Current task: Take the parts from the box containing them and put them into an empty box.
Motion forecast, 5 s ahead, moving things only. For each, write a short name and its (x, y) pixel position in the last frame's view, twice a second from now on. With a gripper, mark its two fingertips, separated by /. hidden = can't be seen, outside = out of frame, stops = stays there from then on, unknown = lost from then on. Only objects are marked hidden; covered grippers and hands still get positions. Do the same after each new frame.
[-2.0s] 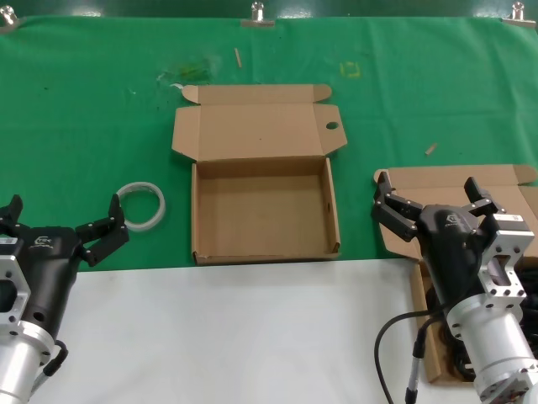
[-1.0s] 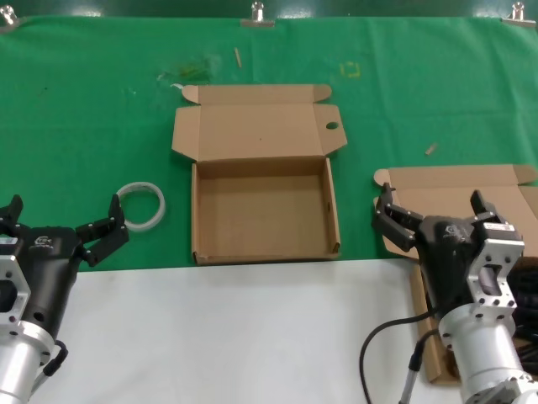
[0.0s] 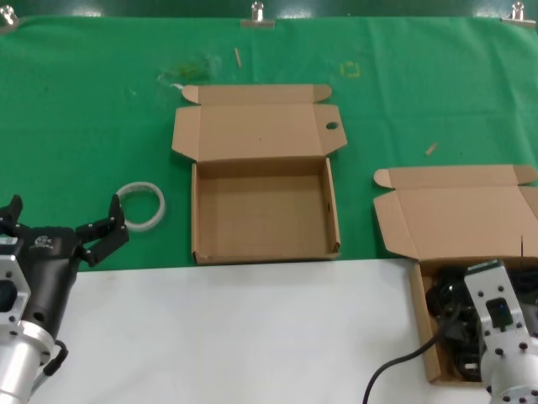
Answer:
bundled black power cord: (514, 280) (514, 280) (514, 280) (514, 280) (514, 280) (514, 280) (513, 285) (514, 283) (476, 234) (400, 162) (255, 165)
robot's right gripper: (456, 299)/outside (472, 326)/outside (491, 329)/outside (498, 333)/outside (499, 328)/outside (498, 321)/(527, 282) (503, 312)/(515, 296) (515, 302)/(523, 292) (481, 221)/(490, 211) (379, 167)/(389, 158) (250, 171)/(258, 162)

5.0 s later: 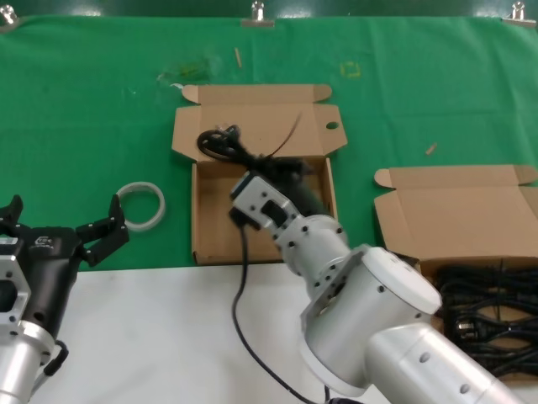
bundled black power cord: (255, 165) (242, 180) (281, 194) (268, 189) (260, 192) (258, 205) (256, 217) stops
robot's right gripper: (250, 171)/(258, 162) (244, 188)/(252, 179) (280, 200)/(288, 191) (268, 197)/(277, 188) (259, 198)/(272, 185) (253, 205)/(279, 180) (253, 203)/(305, 165) (274, 183)/(348, 150) (307, 166)/(390, 147) (343, 161)/(428, 153) (379, 169)/(464, 168)

